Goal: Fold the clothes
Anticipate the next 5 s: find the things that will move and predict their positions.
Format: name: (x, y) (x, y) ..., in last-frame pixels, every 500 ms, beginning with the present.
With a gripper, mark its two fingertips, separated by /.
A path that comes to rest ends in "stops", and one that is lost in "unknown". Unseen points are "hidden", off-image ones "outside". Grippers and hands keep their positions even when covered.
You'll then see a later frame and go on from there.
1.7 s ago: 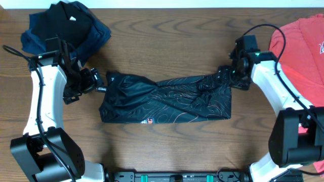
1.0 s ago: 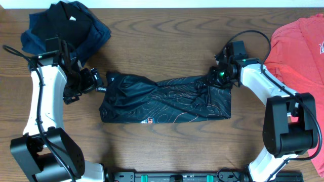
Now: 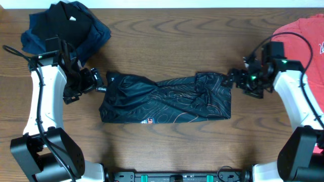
black patterned jersey: (164, 100) (164, 100) (164, 100) (162, 102) (182, 105) (170, 105) stops
robot's right gripper: (223, 84)/(243, 91) (219, 96)/(236, 103) (211, 98)/(221, 101) (220, 107)/(220, 107) (238, 101)/(238, 101) (208, 103)/(209, 103) (194, 111)/(207, 109) (206, 105)/(221, 104) (201, 124)/(204, 124) (193, 123)/(210, 122) (214, 103)/(216, 104)

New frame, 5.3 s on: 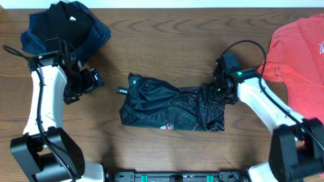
black patterned jersey: (170, 105) (170, 105) (170, 105) (170, 105) (170, 105) (170, 105) (170, 105) (170, 105) (170, 106) (159, 105) (153, 103)
robot's left gripper: (80, 98)/(101, 86) (80, 98)/(101, 86) (80, 98)/(101, 86) (80, 98)/(101, 86) (83, 94)/(105, 82) (103, 94)/(119, 85) (114, 97)/(128, 89) (123, 98)/(137, 90) (145, 99)/(148, 98) (131, 100)/(132, 100) (112, 89)/(113, 88)
robot's right gripper: (208, 100)/(208, 100) (198, 104)/(198, 104) (203, 114)/(207, 114) (191, 124)/(193, 124) (191, 107)/(215, 108) (195, 105)/(221, 106) (195, 104)/(221, 105) (194, 104)/(220, 104) (195, 105)/(221, 105) (195, 105)/(221, 105) (198, 101)/(224, 102)

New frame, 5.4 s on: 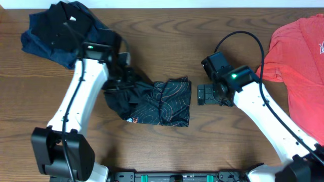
black patterned jersey: (150, 102) (155, 102) (160, 102) (163, 103) stops
robot's left gripper: (130, 88)/(130, 88) (157, 90)/(158, 90) (168, 99)/(177, 101) (143, 96)/(155, 95) (149, 91)/(163, 88) (157, 91)/(169, 87) (166, 87)/(167, 87) (179, 85)/(179, 84) (187, 85)/(187, 85) (181, 89)/(192, 87) (141, 93)/(158, 90)
robot's right gripper: (203, 98)/(229, 98) (207, 97)/(233, 100) (207, 97)/(233, 100) (206, 95)/(232, 98) (202, 91)/(227, 94) (202, 91)/(226, 95) (202, 95)/(226, 99) (202, 99)/(226, 103) (202, 99)/(226, 104) stops

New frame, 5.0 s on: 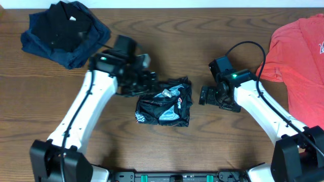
robot's left gripper: (141, 93)/(158, 90) (149, 101)/(166, 102) (152, 102)/(166, 103) (153, 101)/(165, 102) (146, 97)/(162, 101) (156, 104)/(171, 110) (161, 109)/(164, 110) (162, 111)/(162, 111) (169, 121)/(176, 123) (161, 116)/(169, 118) (155, 103)/(166, 104)
robot's right gripper: (203, 101)/(227, 106) (202, 101)/(226, 107) (202, 102)/(226, 107) (202, 102)/(226, 107) (203, 102)/(226, 108) (203, 103)/(227, 108) (202, 102)/(226, 108) (201, 100)/(225, 105) (204, 97)/(228, 104) (209, 95)/(232, 103) (209, 95)/(232, 103)

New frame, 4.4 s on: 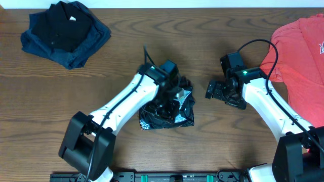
robot's left gripper: (167, 121)/(173, 123) (150, 106)/(161, 107) (163, 104)/(174, 104) (169, 107)/(173, 106) (174, 105)/(175, 105) (175, 99)/(180, 99) (123, 94)/(140, 88) (117, 97)/(136, 90) stops
robot's right gripper: (209, 95)/(232, 103) (209, 95)/(232, 103) (209, 95)/(232, 103) (209, 95)/(232, 103) (209, 95)/(232, 103) (203, 95)/(225, 104) (189, 95)/(203, 100) (179, 98)/(191, 102) (178, 100)/(189, 105) (179, 99)/(189, 102) (180, 99)/(191, 103)

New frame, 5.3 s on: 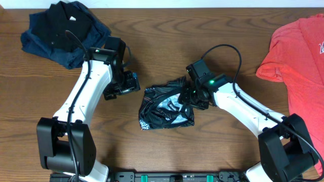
black patterned jersey: (167, 105) (167, 105) (167, 105) (167, 105) (167, 105) (167, 105) (167, 105) (167, 105) (169, 105) (174, 107) (174, 107)
robot's right gripper: (178, 100)/(190, 104) (179, 102)/(191, 106) (175, 104)/(187, 107) (174, 103)/(186, 106) (174, 103)/(186, 106) (174, 103)/(185, 106) (180, 104)/(184, 105) (185, 104)/(185, 104) (194, 103)/(194, 103) (198, 106)/(205, 107) (188, 103)/(203, 103)

